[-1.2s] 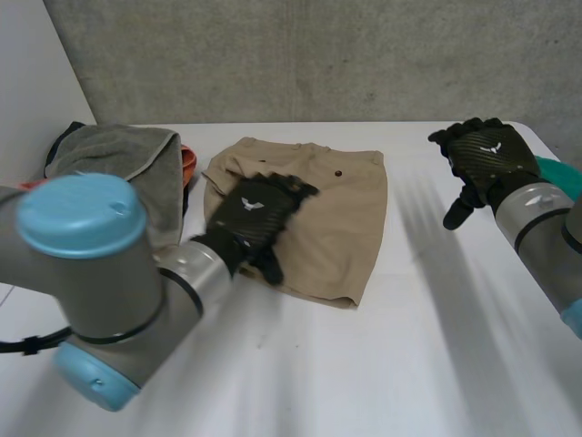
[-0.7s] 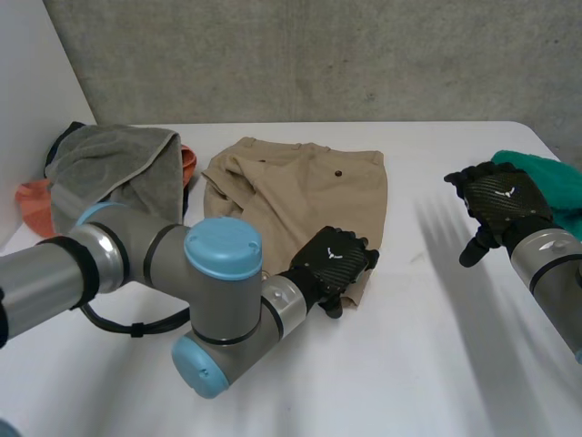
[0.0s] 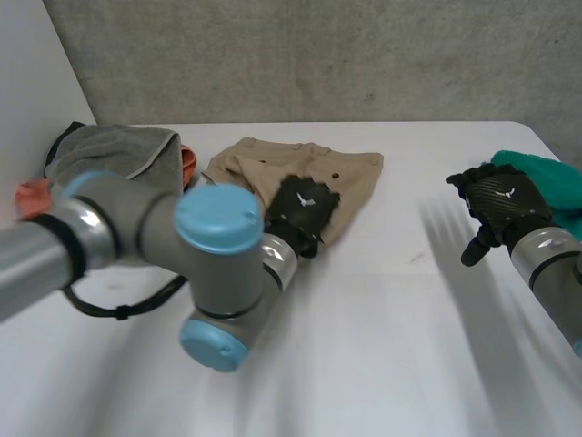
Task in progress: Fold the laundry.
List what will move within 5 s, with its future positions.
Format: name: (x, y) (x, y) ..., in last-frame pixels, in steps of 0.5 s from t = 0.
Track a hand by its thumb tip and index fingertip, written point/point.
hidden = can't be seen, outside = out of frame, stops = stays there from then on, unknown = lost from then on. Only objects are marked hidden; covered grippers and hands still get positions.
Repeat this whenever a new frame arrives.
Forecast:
khaki shorts: (285, 201) (301, 178) (317, 156) (325, 146) (301, 187) (289, 215) (294, 226) (294, 228) (299, 240) (324, 291) (338, 301)
left robot hand: (315, 246)/(336, 199) outside outside outside outside (217, 176)/(212, 89) (284, 353)/(311, 277) (262, 329)/(281, 272) (240, 310)/(253, 267) (215, 313)/(234, 260) (222, 324)/(242, 284)
right robot hand: (467, 261)/(447, 180) outside outside outside outside (419, 167)/(413, 92) (443, 280)/(407, 232) (434, 268)/(410, 238) (437, 268)/(418, 249) (486, 314)/(449, 283) (494, 341)/(447, 288)

